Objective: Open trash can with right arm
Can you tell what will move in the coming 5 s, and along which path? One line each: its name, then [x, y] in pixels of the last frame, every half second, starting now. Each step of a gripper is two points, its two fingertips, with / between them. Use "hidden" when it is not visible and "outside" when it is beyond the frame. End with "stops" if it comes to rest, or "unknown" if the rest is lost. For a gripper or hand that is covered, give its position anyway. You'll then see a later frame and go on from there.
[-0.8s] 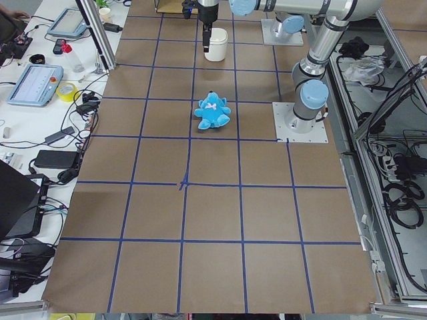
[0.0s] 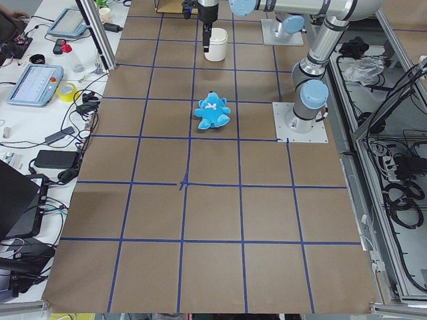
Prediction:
right gripper: [208, 11]/[208, 9] [208, 11]/[208, 9] [209, 11]/[209, 9] [209, 11]/[209, 10] [211, 14]/[211, 12] [213, 16]/[213, 15] [214, 22]/[214, 20] [215, 29]/[215, 28] [215, 31]/[215, 30] [215, 33]/[215, 31] [214, 28]/[214, 27]

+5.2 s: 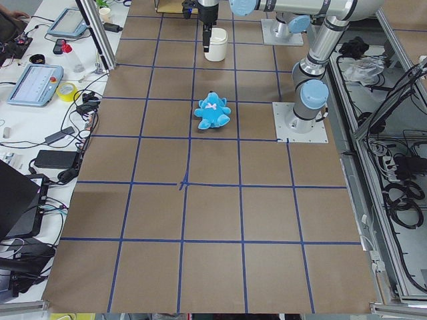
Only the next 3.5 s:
right gripper: [214, 25]/[214, 24] [212, 15]/[212, 14] [211, 13]/[211, 12] stops

